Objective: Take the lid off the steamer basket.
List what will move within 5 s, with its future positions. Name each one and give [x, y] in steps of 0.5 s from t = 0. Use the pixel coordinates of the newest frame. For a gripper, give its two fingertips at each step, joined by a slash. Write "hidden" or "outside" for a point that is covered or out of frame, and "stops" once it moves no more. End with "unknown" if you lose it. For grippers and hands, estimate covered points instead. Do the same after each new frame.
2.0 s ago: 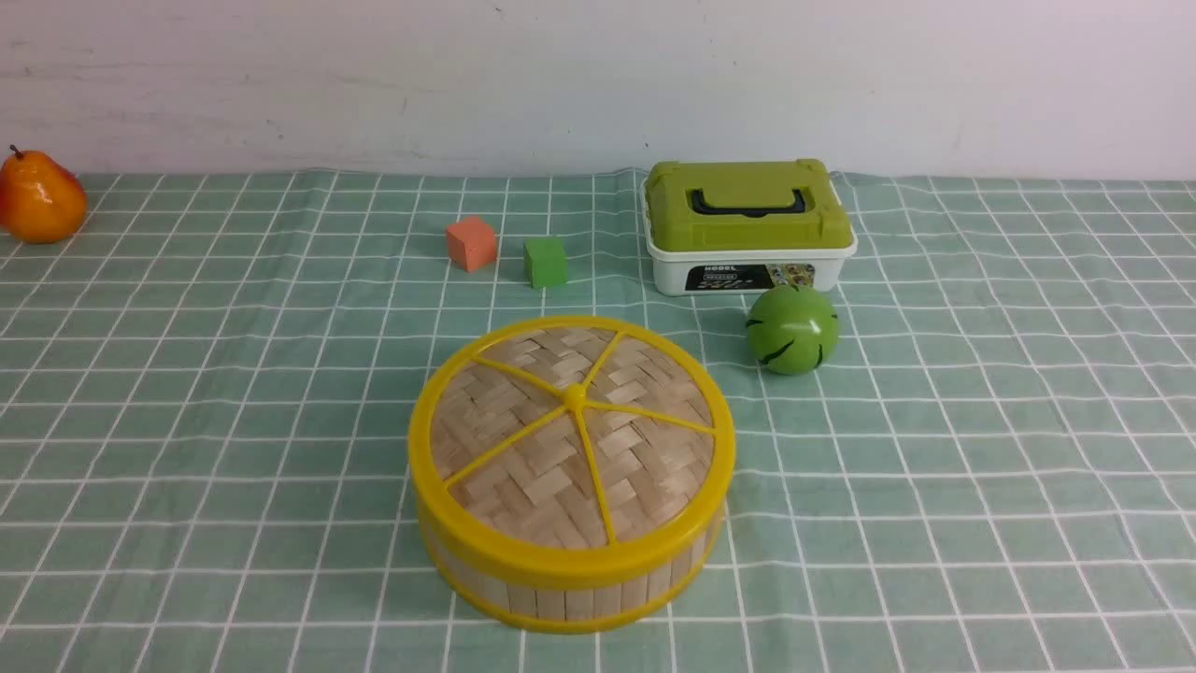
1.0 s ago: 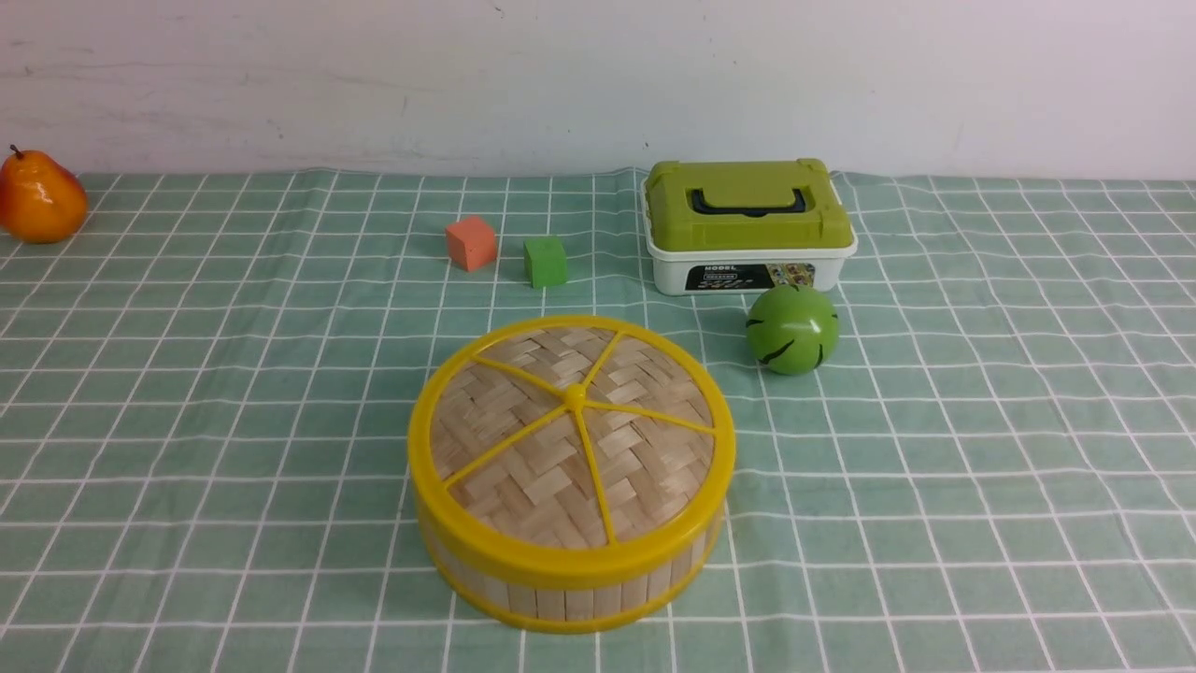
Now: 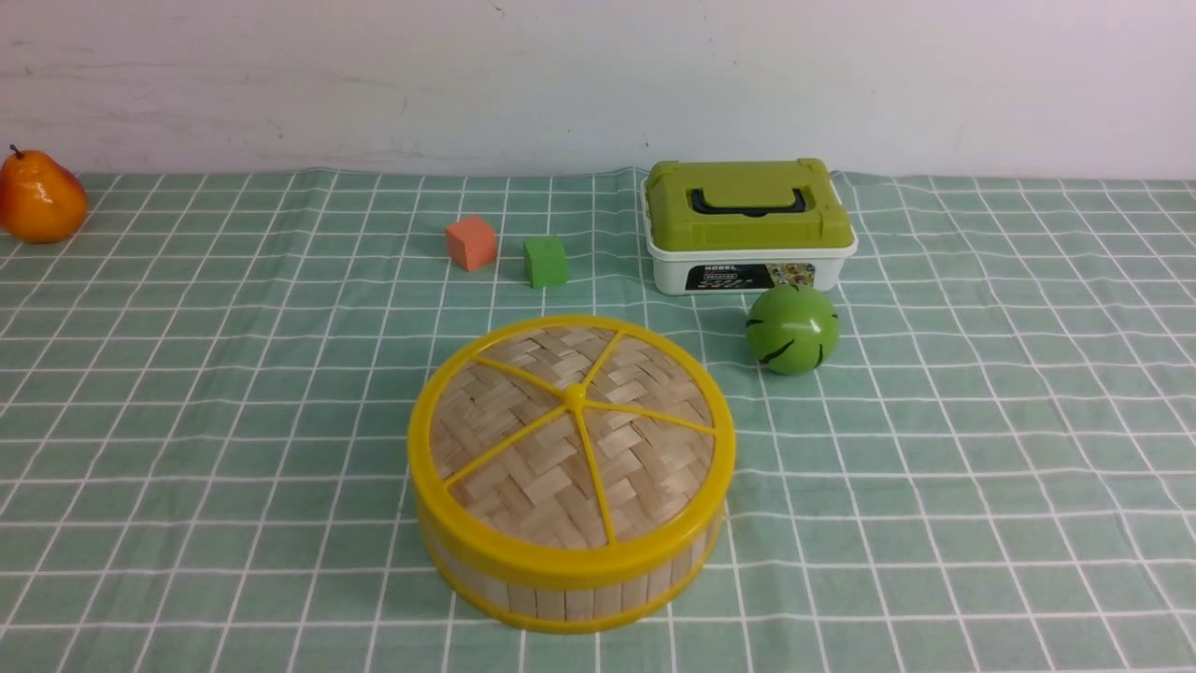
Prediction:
yellow-rimmed woven steamer lid: [572, 449] [572, 449] [572, 449] [572, 449] [572, 449] [572, 449] [572, 449] [583, 449] [757, 455] [931, 461] [931, 480]
robot's right gripper: outside outside outside outside [1163, 455]/[1164, 454] [799, 355]/[803, 349] [571, 394]/[605, 358] [560, 406]/[578, 388] [660, 264]/[671, 254] [968, 381]/[981, 375] [919, 431]/[936, 423]

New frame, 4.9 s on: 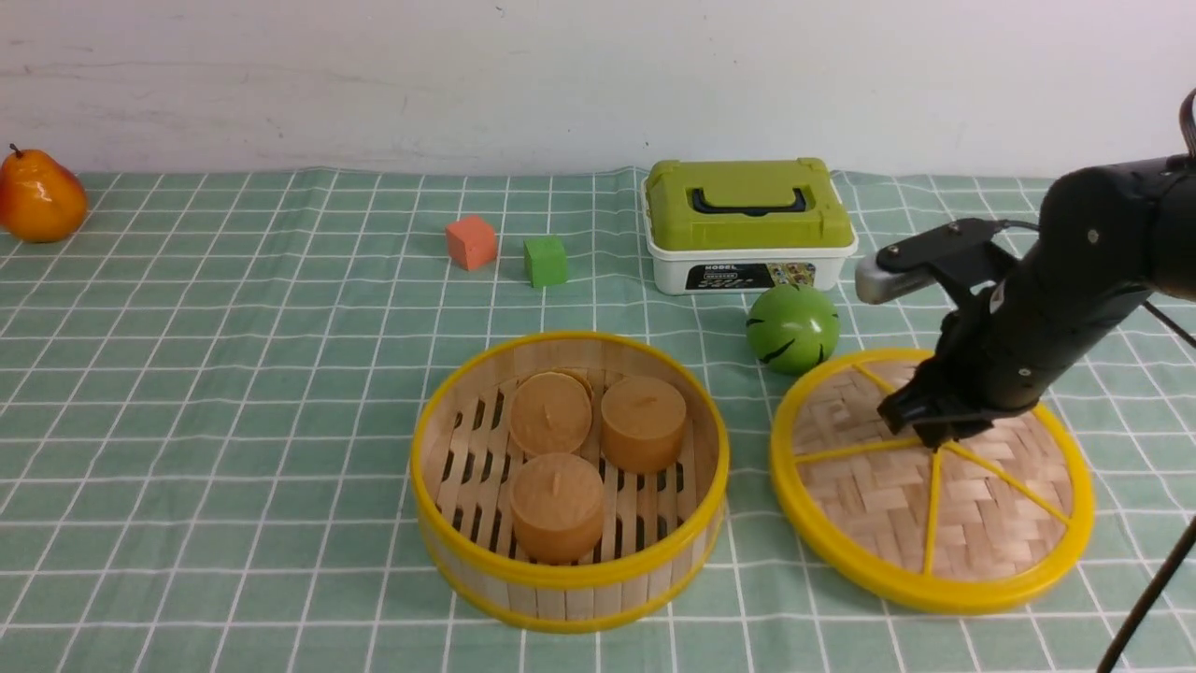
robot's right gripper: [923, 431]/[938, 425] [961, 347]/[998, 334] outside outside outside outside outside outside stops

